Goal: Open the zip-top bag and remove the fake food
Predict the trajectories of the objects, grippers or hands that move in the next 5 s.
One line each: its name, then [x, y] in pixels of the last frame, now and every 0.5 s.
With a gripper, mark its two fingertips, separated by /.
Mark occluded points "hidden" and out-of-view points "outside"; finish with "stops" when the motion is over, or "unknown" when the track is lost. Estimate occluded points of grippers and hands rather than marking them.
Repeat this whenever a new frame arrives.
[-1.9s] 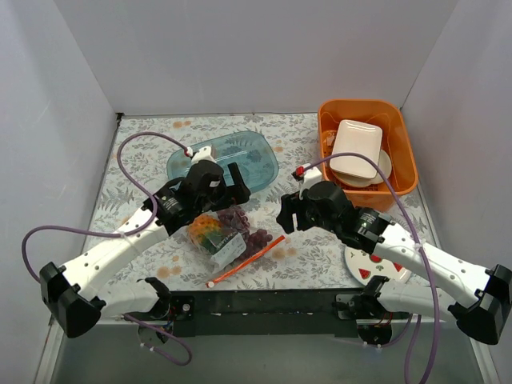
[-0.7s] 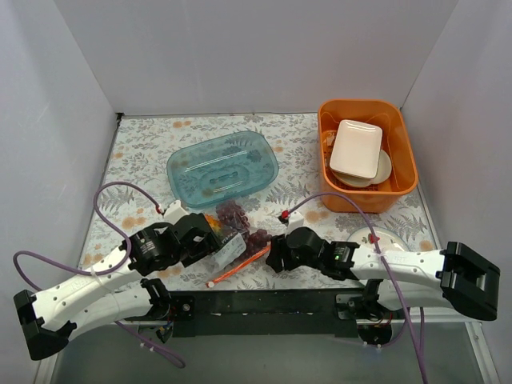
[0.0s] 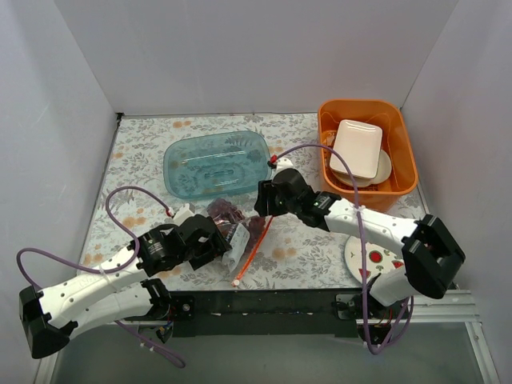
robot's left gripper: [213, 257]/[230, 247] [217, 272]/[230, 265] [225, 282]/[231, 278] [234, 281]/[239, 278] [245, 274]/[246, 274] [250, 273]/[251, 272] [251, 274]/[252, 274] stops
robot's right gripper: [255, 207]/[268, 204] [255, 261]/[265, 257] [241, 274]/[248, 271] [240, 276]/[246, 275] [247, 279]/[253, 278] [250, 276]/[254, 275] [252, 271]/[253, 271] [254, 267]/[256, 267] [255, 273]/[260, 273] [254, 275]/[258, 276] [260, 267]/[261, 267]

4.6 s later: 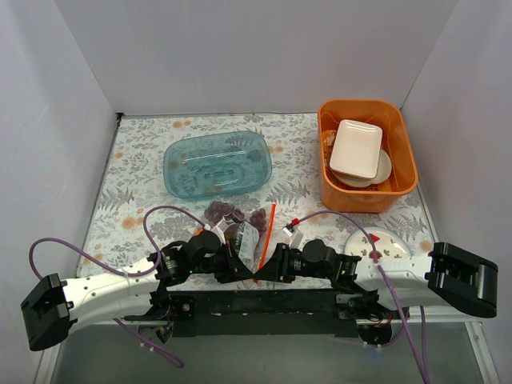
clear zip-top bag with orange zipper: [237, 234] [243, 235] [248, 234] [256, 231] [262, 227] stops
toy pineapple: [214, 238] [220, 238] [227, 238] [237, 239] [249, 240] [252, 243] [249, 245] [249, 245] [250, 244] stops
purple toy grapes: [223, 214] [229, 215] [235, 215] [245, 216] [254, 215] [254, 214] hidden hidden hidden hidden hidden
red toy grapes: [255, 223] [261, 224] [267, 222] [272, 215] [274, 211] [272, 216] [270, 219] [270, 219] [270, 216] stops
robot's left gripper: [253, 276]/[254, 276] [254, 275]/[255, 275] [249, 278]/[250, 278] [248, 276]/[249, 276] [256, 269]/[260, 268] [255, 234]/[267, 234] [247, 216]/[265, 221] [248, 217]/[266, 225] [258, 219]/[259, 220] [257, 211]/[258, 211] [256, 212]/[258, 212]
robot's right gripper: [254, 276]/[258, 276] [262, 265]/[262, 265] [279, 233]/[280, 233] [294, 197]/[295, 197] [290, 181]/[291, 181] [278, 178]/[279, 178] [275, 178]/[276, 178] [274, 176]/[275, 176] [275, 175]/[276, 175] [282, 188]/[291, 187] [263, 228]/[268, 226]

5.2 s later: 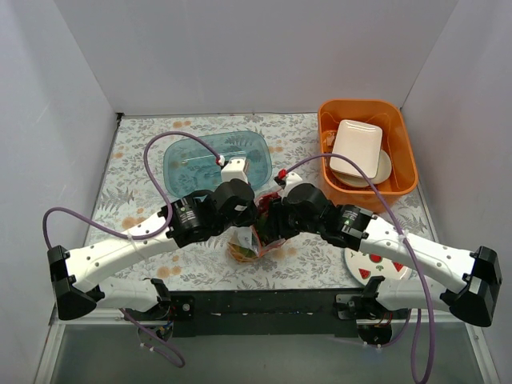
clear zip-top bag with orange zipper: [259, 226] [257, 231] [254, 232] [261, 223] [264, 223] [268, 219] [269, 217] [267, 219] [261, 225] [259, 228] [251, 230]
toy pineapple: [252, 242] [247, 242] [243, 239] [257, 228] [260, 222] [265, 217] [269, 209] [267, 208] [263, 215] [263, 216] [253, 206]
red toy grapes: [270, 214] [270, 222] [268, 224] [269, 220] [272, 226] [274, 222] [276, 220] [273, 222] [266, 232] [262, 236] [257, 233]
robot's left gripper: [256, 210]/[258, 210] [257, 212]/[258, 212] [256, 209]/[258, 209] [251, 204]/[252, 204] [260, 212]/[262, 212] [256, 210]/[258, 210] [254, 210]/[256, 210] [246, 217]/[248, 217] [237, 205]/[239, 205] [240, 207]/[241, 207] [233, 211]/[234, 210]
robot's right gripper: [261, 231]/[270, 227] [257, 239]/[263, 236] [257, 227]/[257, 227] [271, 216]/[271, 216] [272, 206]/[272, 206] [271, 211]/[271, 211] [284, 196]/[284, 196] [281, 190]/[281, 190] [276, 199]/[276, 199] [272, 202]/[272, 202] [271, 186]/[271, 186]

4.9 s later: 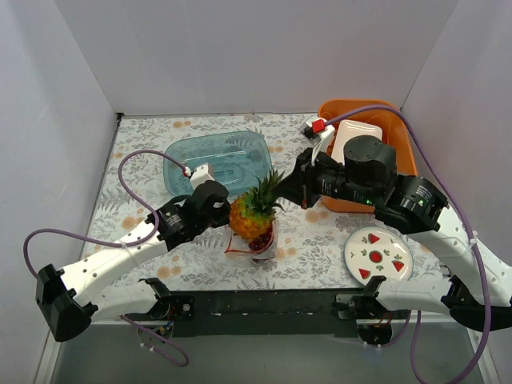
clear zip-top bag with orange zipper: [251, 230] [249, 230] [246, 230] [229, 226] [214, 223] [212, 222] [215, 223] [218, 226] [222, 226] [226, 229] [229, 231]
toy pineapple: [254, 209] [246, 188] [241, 152] [235, 149] [227, 150] [226, 149] [236, 150] stops
purple toy grapes: hidden hidden hidden [214, 246] [198, 243] [193, 242] [196, 242] [200, 242] [207, 229] [213, 220] [216, 217]
red toy grapes: [258, 234] [254, 230] [250, 230] [228, 225] [214, 222] [213, 222] [221, 227] [222, 232] [212, 242] [210, 247] [213, 247]
small orange toy fruit: hidden hidden [267, 236] hidden hidden hidden [198, 228] [202, 227] [206, 229] [209, 230] [212, 230]
robot's left gripper: [234, 211]/[235, 210] [229, 212]/[231, 211] [220, 216]/[222, 215] [202, 202]/[204, 201] [195, 192]/[197, 192] [208, 194]/[210, 194] [217, 198]/[219, 197] [227, 201]/[228, 200] [236, 203]/[238, 203] [245, 205]/[247, 204] [250, 209]/[256, 208]
robot's right gripper: [271, 189]/[271, 189] [265, 175]/[265, 175] [256, 134]/[256, 134] [245, 131]/[245, 131] [235, 143]/[236, 143] [233, 142]/[246, 140] [238, 129]/[255, 126] [252, 145]/[267, 141] [261, 215]/[267, 212] [247, 222]/[252, 221] [250, 225]/[255, 224]

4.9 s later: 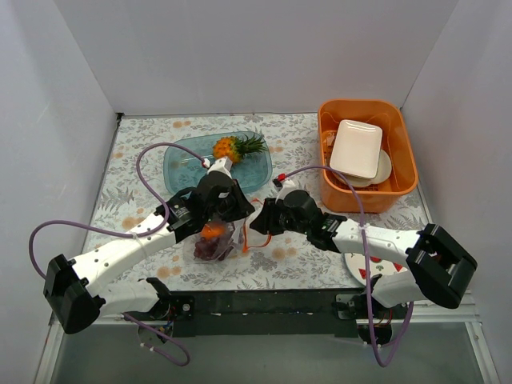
robot's left gripper: [252, 209]/[254, 208] [231, 211]/[256, 204] [211, 206]/[240, 196] [202, 200]/[214, 194] [193, 214]/[203, 206] [198, 233]/[204, 228] [206, 234]/[207, 232] [209, 234]/[210, 233] [209, 235]/[210, 233] [206, 235]/[207, 234] [190, 240]/[207, 223]
robot's right gripper: [250, 225]/[255, 224] [249, 225]/[254, 224] [248, 225]/[253, 224] [242, 231]/[250, 229] [239, 235]/[248, 233] [232, 237]/[241, 234] [230, 240]/[241, 236] [225, 237]/[239, 233] [230, 235]/[232, 235] [239, 234]/[239, 234] [238, 234]/[245, 231]

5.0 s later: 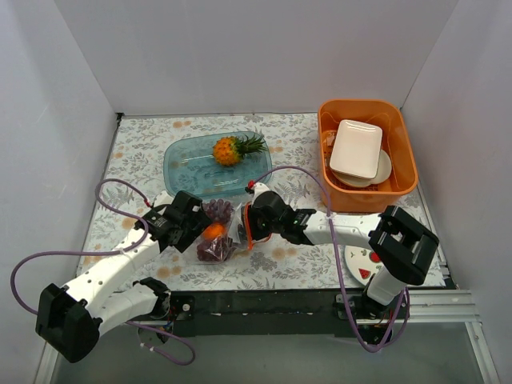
clear zip-top bag with orange zipper: [225, 230] [226, 230] [227, 230] [226, 230] [227, 230] [228, 228] [228, 227] [227, 221] stops
red toy grapes: [216, 248] [217, 248] [219, 249] [219, 250] [220, 248] [223, 245] [224, 243] [228, 237] [231, 231] [233, 235] [233, 235]
robot's left gripper: [191, 240]/[207, 223] [186, 248]/[200, 234] [196, 250]/[201, 245] [200, 247]/[201, 246] [199, 247]/[200, 246] [197, 247]/[198, 246] [193, 246]/[194, 245] [192, 246]/[193, 245] [193, 240]/[195, 238] [196, 245]/[214, 232] [205, 260]/[217, 251]
robot's right gripper: [238, 234]/[245, 232] [236, 230]/[248, 226] [231, 235]/[244, 230] [233, 234]/[238, 233] [239, 230]/[239, 230] [244, 226]/[245, 226] [251, 227]/[251, 227] [253, 219]/[254, 219] [248, 209]/[248, 209] [248, 215]/[249, 215] [247, 216]/[248, 216]

